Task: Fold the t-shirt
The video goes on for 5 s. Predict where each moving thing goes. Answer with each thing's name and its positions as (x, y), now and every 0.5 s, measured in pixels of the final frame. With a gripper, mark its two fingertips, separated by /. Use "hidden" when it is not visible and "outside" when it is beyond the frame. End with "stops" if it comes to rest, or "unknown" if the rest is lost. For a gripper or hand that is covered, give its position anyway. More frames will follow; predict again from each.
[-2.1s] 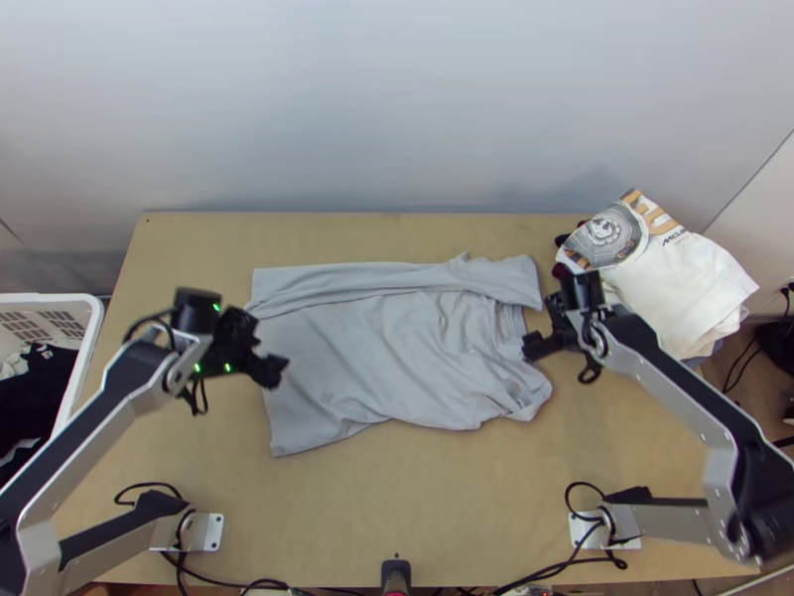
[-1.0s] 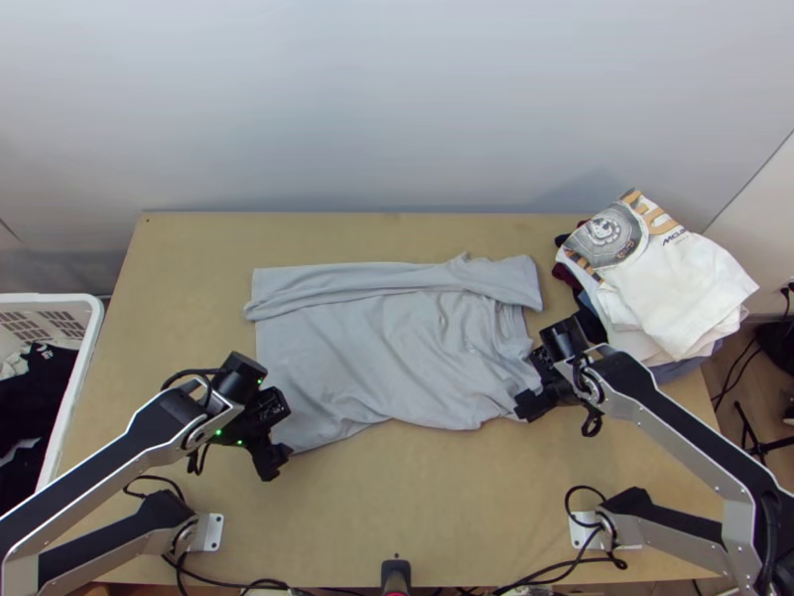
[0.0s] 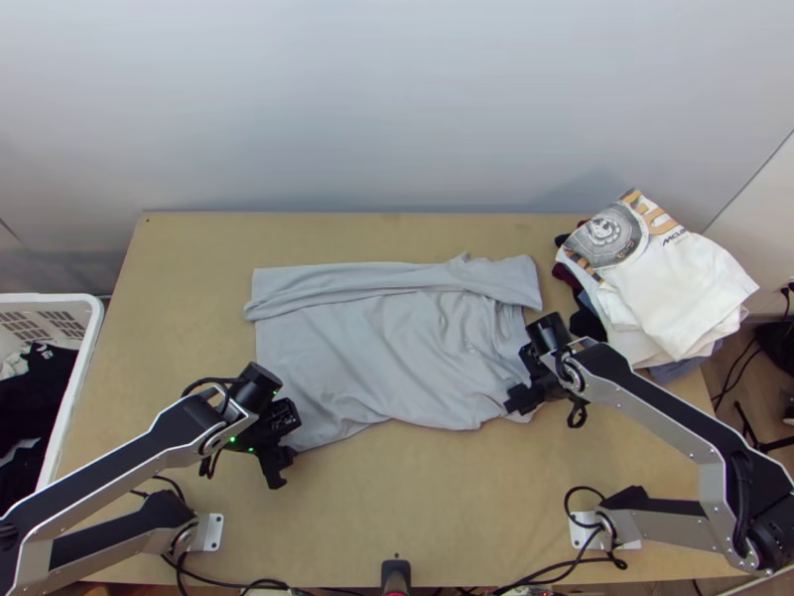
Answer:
light grey t-shirt: (395, 349) (395, 349) (395, 350) (395, 354) (394, 348) (393, 330) (391, 324) (391, 319) stops
robot's left gripper: (288, 433)/(297, 457) (289, 447)/(289, 447) (272, 443)/(272, 443) (241, 439)/(241, 439) (245, 389)/(245, 389) (241, 336)/(241, 336) (248, 319)/(248, 319) (255, 313)/(255, 313) (257, 296)/(257, 296) (264, 285)/(264, 285) (246, 271)/(273, 288)
robot's right gripper: (519, 400)/(544, 386) (529, 389)/(532, 388) (536, 392)/(537, 391) (540, 412)/(541, 411) (536, 386)/(538, 385) (538, 341)/(540, 341) (527, 315)/(529, 314) (519, 281)/(521, 281) (529, 283)/(531, 283) (528, 296)/(531, 296) (517, 299)/(545, 296)

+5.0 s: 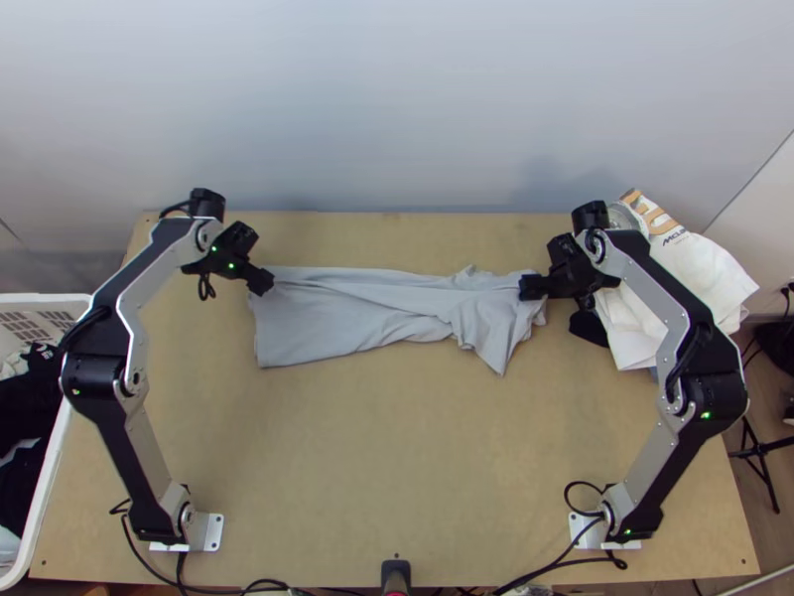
light grey t-shirt: (391, 313) (391, 313) (391, 313) (391, 313) (391, 313) (391, 313) (392, 312) (394, 312) (382, 311) (359, 313) (341, 314)
robot's left gripper: (246, 271)/(273, 288) (220, 256)/(252, 271) (226, 303)/(256, 308) (233, 314)/(263, 313) (234, 314)/(264, 309) (250, 310)/(275, 299) (265, 312)/(289, 302) (293, 309)/(303, 304) (277, 300)/(279, 299) (250, 307)/(251, 306) (229, 305)/(230, 304)
robot's right gripper: (517, 299)/(545, 296) (519, 280)/(549, 277) (504, 288)/(505, 287) (485, 305)/(485, 305) (488, 311)/(488, 311) (489, 311)/(489, 311) (489, 312)/(489, 312) (489, 315)/(489, 315) (474, 312)/(474, 312) (449, 314)/(449, 314) (454, 302)/(454, 302)

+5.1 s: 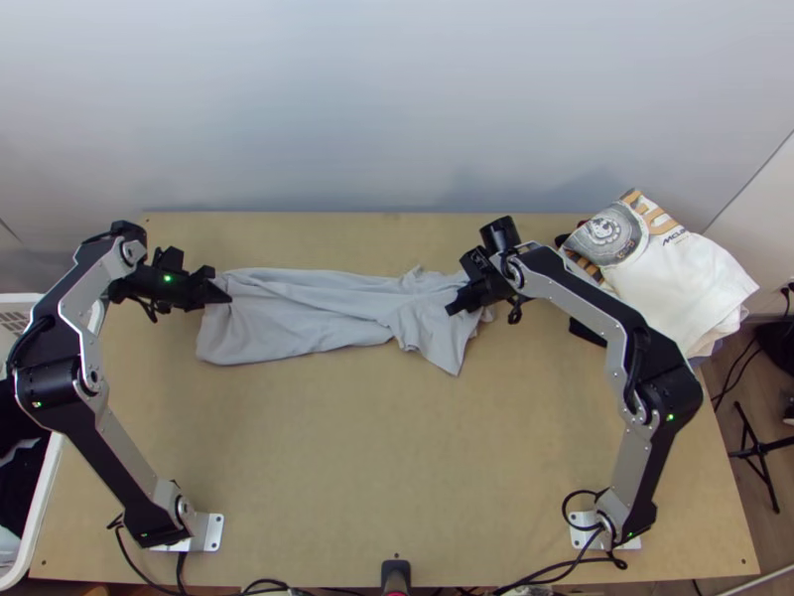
light grey t-shirt: (337, 314) (360, 311) (385, 309) (413, 306) (425, 304) stops
robot's left gripper: (230, 303)/(231, 303) (272, 280)/(273, 279) (355, 274)/(356, 274) (417, 276)/(419, 275) (461, 272)/(465, 270) (455, 295)/(478, 287) (418, 299)/(441, 294) (366, 294)/(389, 294) (367, 309)/(392, 313) (368, 318)/(392, 323) (365, 319)/(388, 325)
robot's right gripper: (455, 303)/(455, 303) (453, 310)/(453, 310) (459, 296)/(459, 296) (510, 283)/(510, 283) (536, 310)/(536, 310) (537, 313)/(537, 313) (532, 307)/(532, 307) (503, 301)/(503, 301) (462, 281)/(462, 281) (435, 276)/(435, 276) (424, 293)/(424, 293)

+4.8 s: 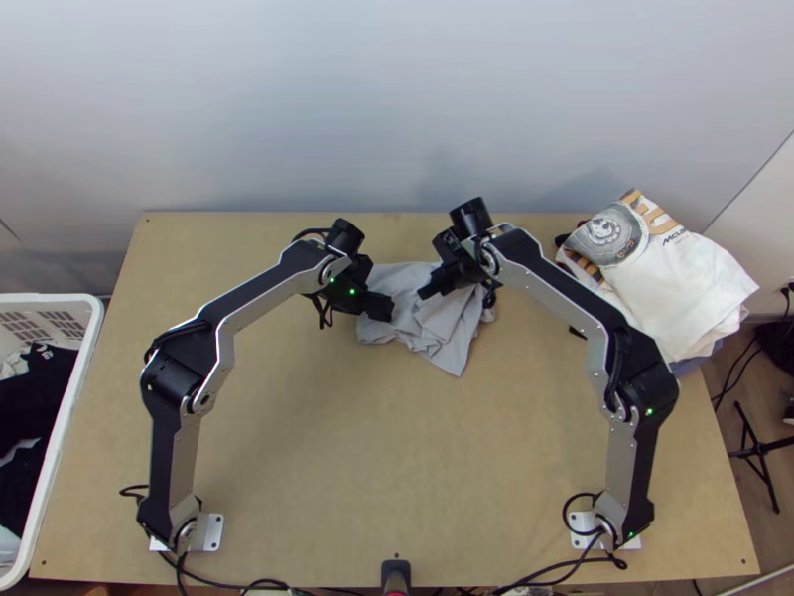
robot's left gripper: (366, 318)/(389, 324) (362, 321)/(386, 327) (361, 323)/(384, 329) (361, 323)/(384, 330) (360, 323)/(383, 329) (360, 323)/(384, 329) (360, 324)/(383, 330) (361, 324)/(385, 331) (359, 308)/(391, 316) (341, 289)/(374, 295) (324, 283)/(357, 287)
robot's right gripper: (428, 285)/(428, 285) (437, 309)/(438, 309) (501, 318)/(502, 318) (502, 306)/(502, 306) (448, 295)/(448, 295) (430, 297)/(430, 297) (452, 280)/(453, 280) (484, 265)/(494, 261) (487, 299)/(521, 293) (480, 298)/(512, 297) (469, 294)/(496, 299)

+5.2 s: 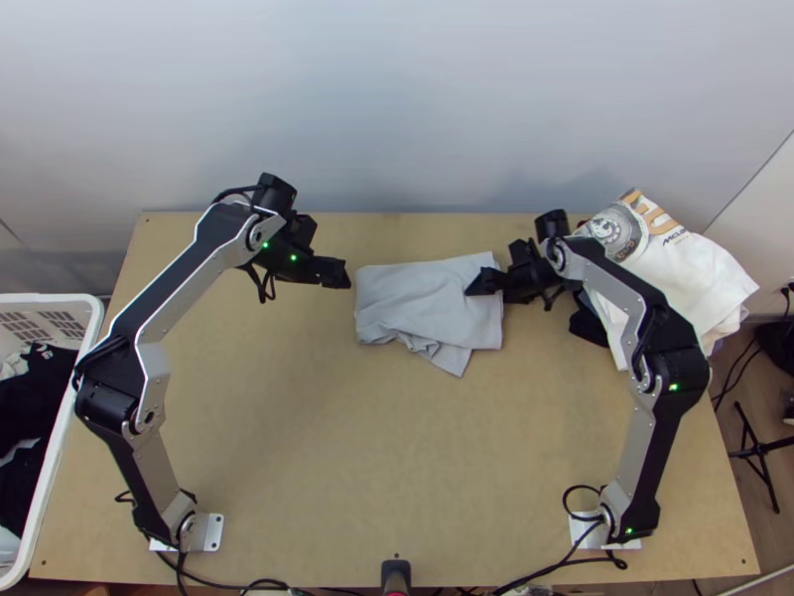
light grey t-shirt: (433, 307) (420, 308) (408, 307) (446, 260) (501, 202) (593, 175) (649, 179) (655, 225) (655, 246) (659, 248) (662, 251)
robot's left gripper: (319, 284)/(352, 288) (316, 286)/(349, 291) (309, 285)/(343, 290) (300, 287)/(333, 292) (294, 301)/(327, 307) (293, 310)/(325, 316) stops
robot's right gripper: (461, 295)/(487, 302) (438, 300)/(459, 304) (436, 292)/(439, 292) (452, 238)/(455, 239) (506, 178)/(509, 180) (602, 147)/(605, 150) (672, 149)/(674, 152) (689, 202)/(691, 205) (698, 272)/(700, 275) (697, 294)/(703, 304) (686, 271)/(707, 298)

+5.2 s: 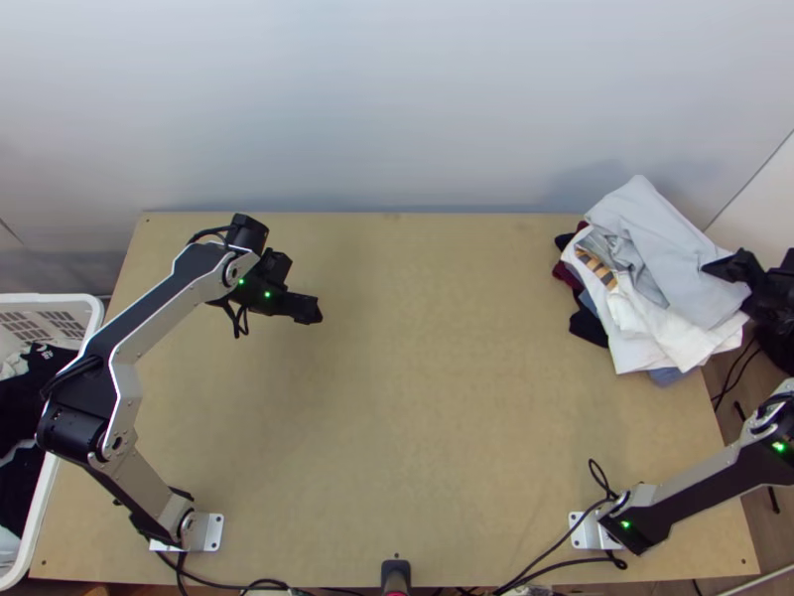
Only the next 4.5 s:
robot's left gripper: (291, 315)/(323, 322) (293, 314)/(324, 322) (291, 311)/(323, 320) (262, 289)/(300, 300) (216, 310)/(258, 321) (179, 340)/(225, 350) (177, 351)/(223, 360) (183, 355)/(228, 364) stops
robot's right gripper: (696, 264)/(718, 293) (722, 261)/(745, 292) (719, 239)/(755, 264) (647, 257)/(699, 265) (593, 307)/(648, 304) (574, 332)/(629, 322) (572, 350)/(630, 340) (559, 363)/(612, 351) (564, 363)/(618, 351) (567, 362)/(621, 351)

